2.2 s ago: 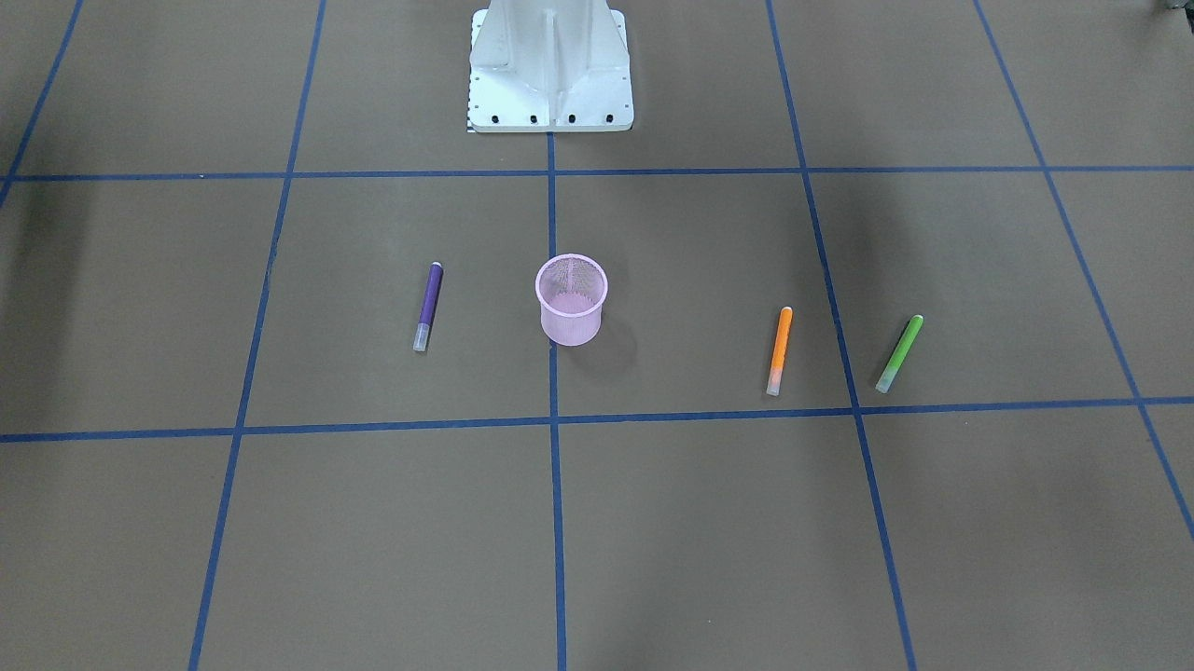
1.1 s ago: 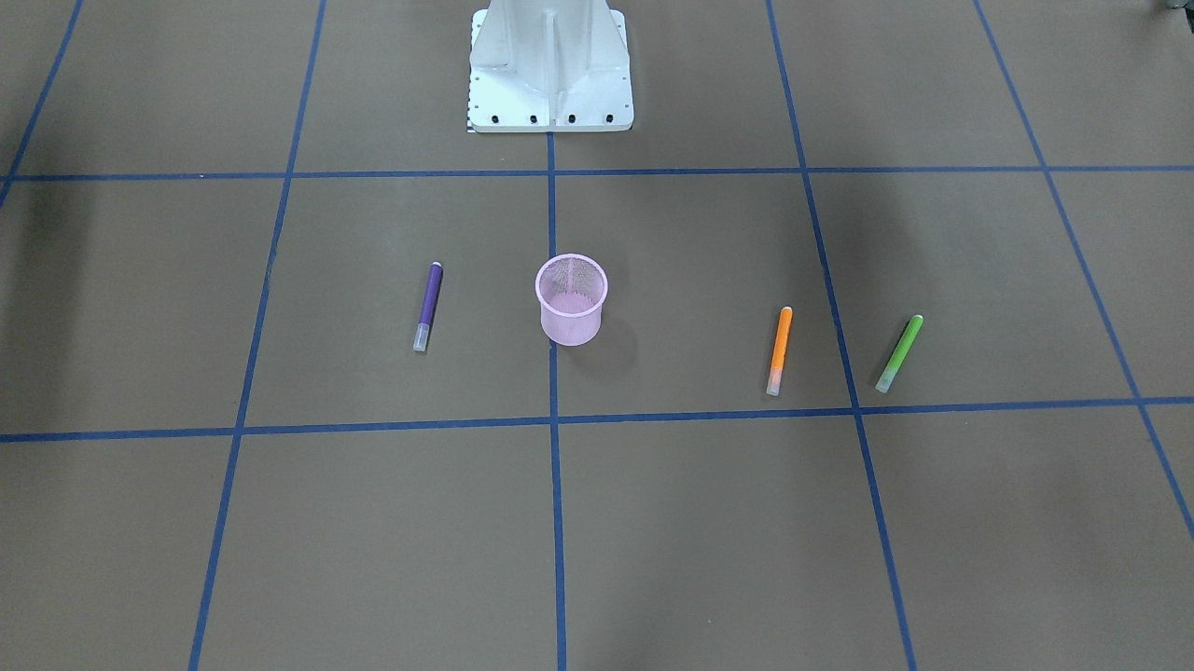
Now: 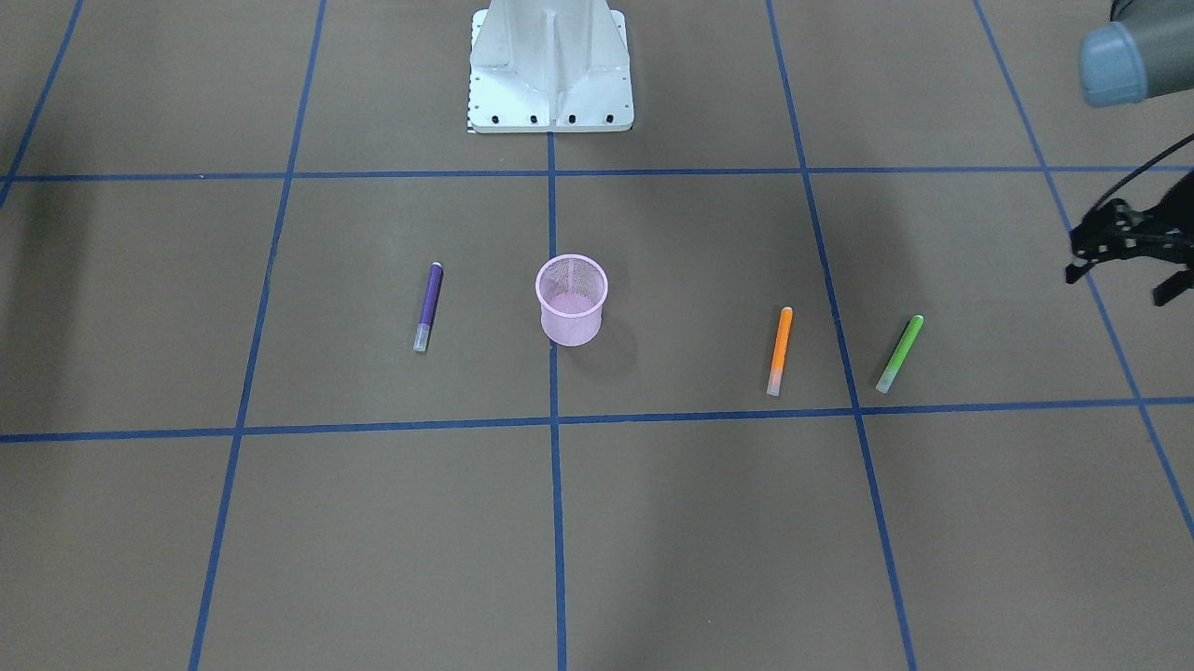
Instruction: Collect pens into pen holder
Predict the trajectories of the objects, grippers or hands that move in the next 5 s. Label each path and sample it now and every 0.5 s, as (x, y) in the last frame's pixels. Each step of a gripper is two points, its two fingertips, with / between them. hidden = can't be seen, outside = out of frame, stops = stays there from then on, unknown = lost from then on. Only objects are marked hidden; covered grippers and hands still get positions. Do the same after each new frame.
green pen: (899, 354) (899, 354) (899, 354) (899, 354) (899, 354) (899, 354) (899, 354) (901, 353) (905, 351) (899, 357) (879, 375)
robot's left gripper: (1144, 302)/(1063, 280) (987, 313)/(917, 294) (945, 354)/(880, 332) (928, 367)/(865, 345) (928, 369)/(866, 349) (918, 366)/(857, 346) (913, 367)/(859, 349) (902, 365)/(868, 354) (891, 360)/(880, 356) (916, 369)/(904, 366) (888, 390)/(874, 387)

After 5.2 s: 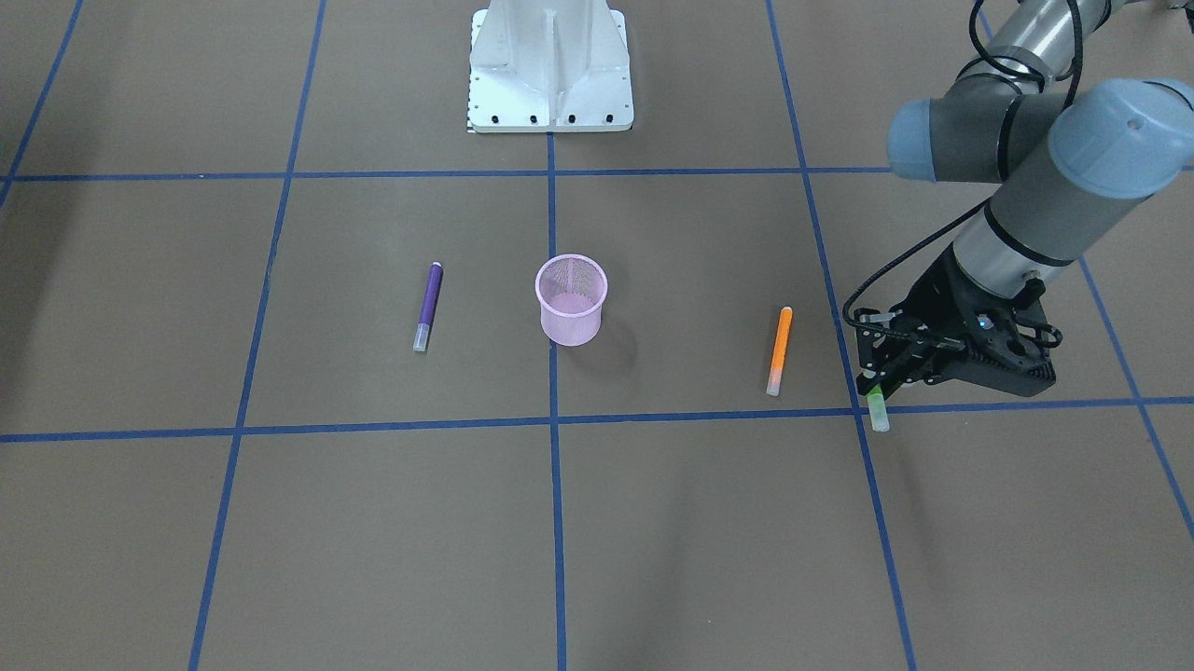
green pen: (873, 380) (854, 382) (836, 384) (837, 384) (837, 384) (839, 384) (839, 384) (838, 384) (832, 383) (816, 378) (719, 326)
robot's left gripper: (873, 394)/(859, 390) (841, 399)/(826, 394) (836, 399)/(821, 394) (836, 398)/(821, 393) (838, 398)/(822, 393) (839, 398)/(823, 393) (840, 398)/(825, 393) (838, 398)/(823, 393) (837, 398)/(821, 393) (820, 397)/(804, 391) (717, 347)/(701, 342)

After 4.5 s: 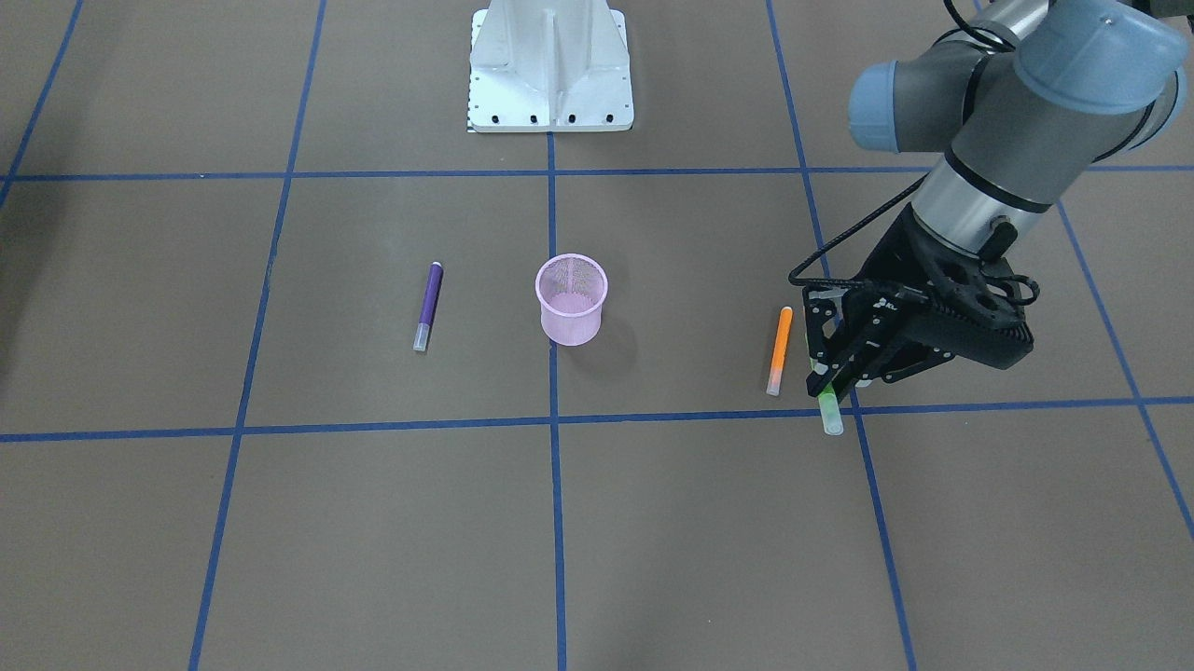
green pen: (825, 382) (727, 330) (634, 281) (621, 272) (606, 273) (588, 287) (576, 296) (567, 302) stops
yellow pen: hidden hidden hidden hidden hidden hidden hidden hidden (4, 324) (103, 326) (257, 327)
robot's left gripper: (824, 397)/(809, 392) (726, 354)/(710, 348) (638, 294)/(623, 288) (623, 271)/(610, 265) (609, 286)/(597, 280) (588, 301)/(577, 296) (581, 300)/(569, 295) (607, 283)/(546, 257) (699, 287)/(627, 269) (780, 330)/(708, 318) (802, 375)/(734, 360)
robot's right gripper: outside outside outside outside outside outside outside outside outside (103, 360)/(86, 370) (276, 340)/(262, 350)

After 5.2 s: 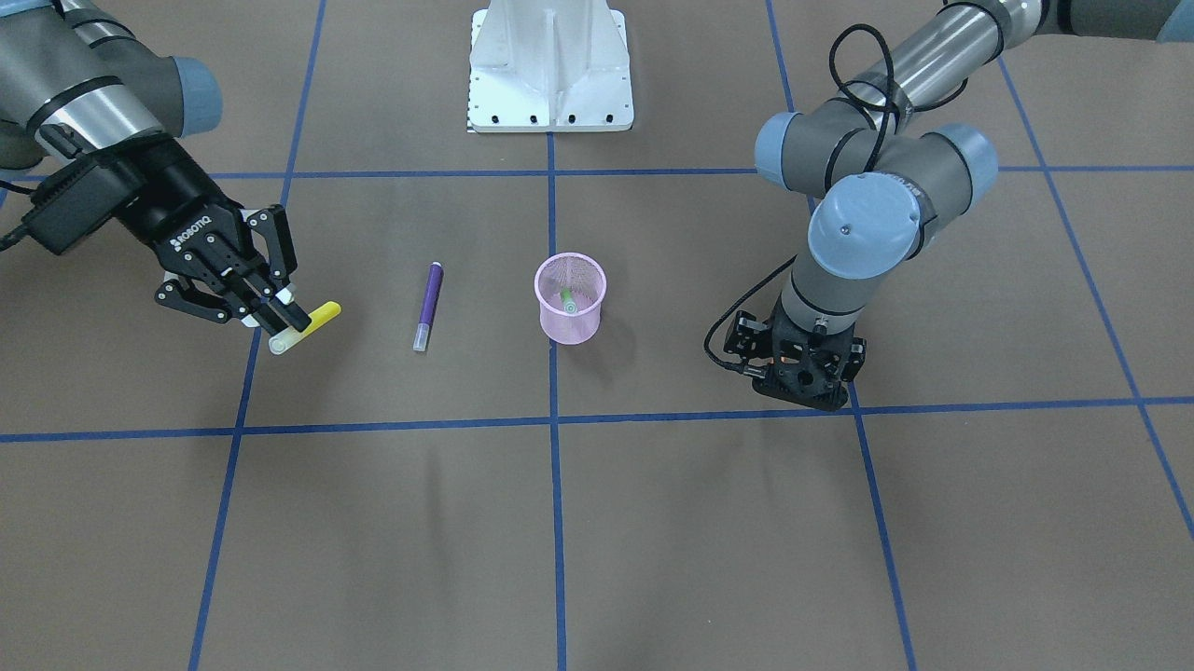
orange pen: hidden hidden hidden hidden hidden (780, 346) (778, 328) (788, 324) (800, 328) stops
yellow pen: (304, 328) (335, 316) (366, 305) (377, 301) (381, 299) (389, 297) (408, 293) (468, 288) (542, 284) (554, 291) (566, 297)
robot's left gripper: (809, 382)/(743, 364) (818, 393)/(758, 373) (807, 389)/(750, 370) (795, 381)/(745, 365) (795, 378)/(754, 366) (783, 368)/(773, 365) (775, 346)/(764, 342) (791, 342)/(780, 338) (804, 346)/(792, 342) stops
robot's right gripper: (307, 331)/(293, 341) (363, 309)/(349, 320) (375, 304)/(363, 315) (380, 301)/(368, 312) (387, 299)/(374, 310) (389, 298)/(376, 310) (399, 294)/(386, 306) (491, 280)/(478, 291) (550, 283)/(537, 291) (583, 280)/(571, 287) (592, 272)/(567, 286)

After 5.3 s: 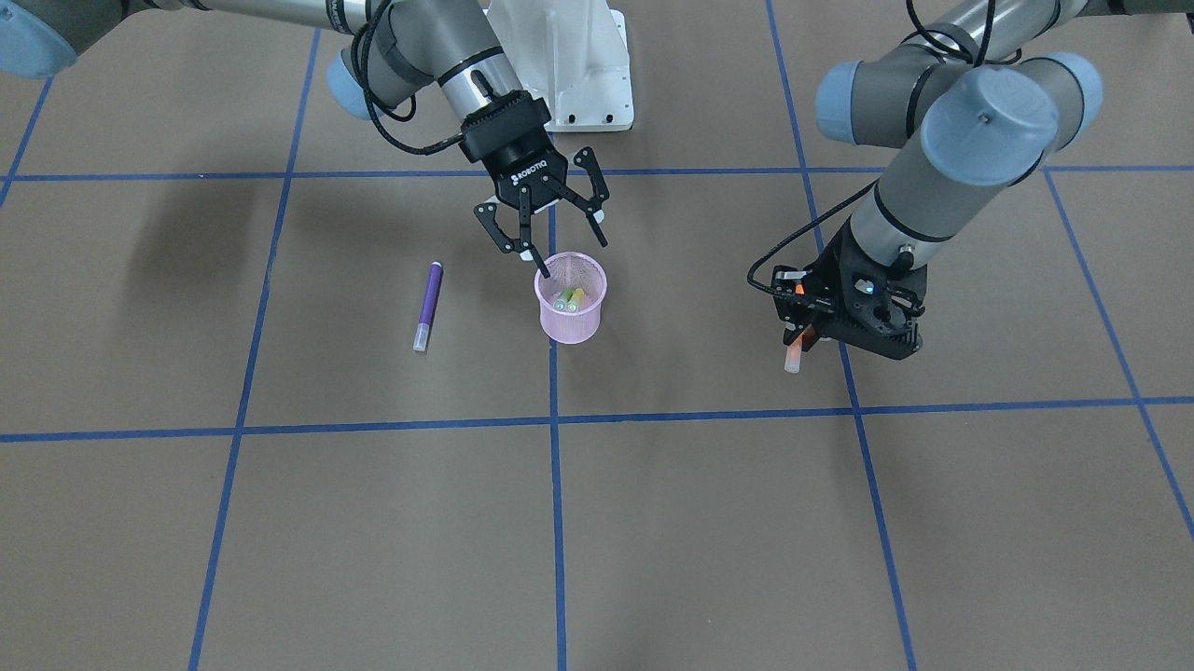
orange pen: (800, 326) (738, 310) (676, 293) (614, 277) (604, 288) (598, 302) (593, 309) (587, 308) stops
robot's left gripper: (799, 344)/(787, 340) (773, 340)/(760, 335) (685, 312)/(672, 306) (622, 288)/(611, 281) (598, 299)/(588, 293) (601, 319)/(591, 313) (593, 314)/(584, 308) (589, 300)/(550, 273) (640, 308)/(575, 274) (745, 324)/(672, 307) (758, 328)/(684, 312)
robot's right gripper: (600, 251)/(552, 276) (531, 250)/(456, 270) (452, 255)/(376, 262) (446, 255)/(373, 256) (444, 259)/(373, 259) (444, 260)/(374, 260) (445, 259)/(375, 260) (445, 261)/(374, 261) (446, 266)/(376, 263) (452, 280)/(386, 277) (453, 308)/(390, 306)

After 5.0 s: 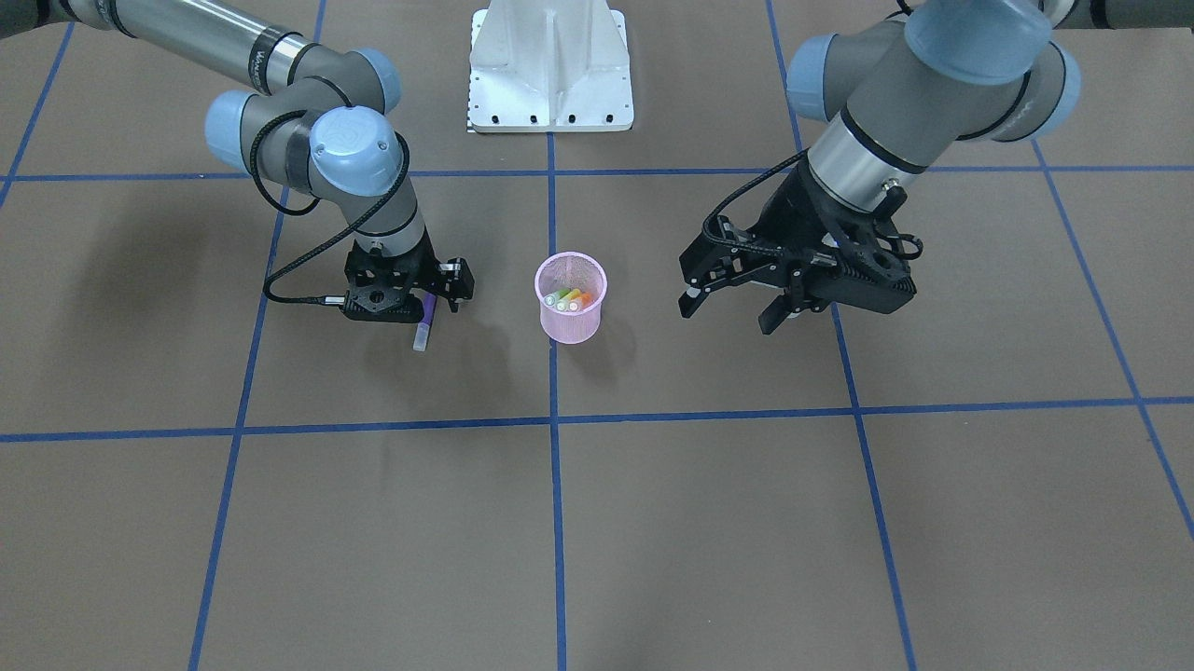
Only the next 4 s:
purple pen: (427, 308) (427, 308) (427, 308) (427, 308) (427, 308) (427, 308) (427, 308) (436, 307) (464, 306)
robot's left gripper: (758, 328)/(684, 312) (759, 331)/(686, 315) (759, 332)/(686, 316) (759, 333)/(686, 316) (761, 335)/(687, 319) (759, 336)/(686, 319) (758, 336)/(685, 319) (760, 337)/(687, 321) (807, 360)/(732, 341)
robot's right gripper: (453, 309)/(390, 306) (448, 316)/(393, 313) (439, 322)/(397, 319) (445, 325)/(409, 323) (447, 327)/(413, 324) (442, 327)/(410, 325) (438, 327)/(412, 325) (429, 326)/(417, 326) (459, 319)/(445, 321)

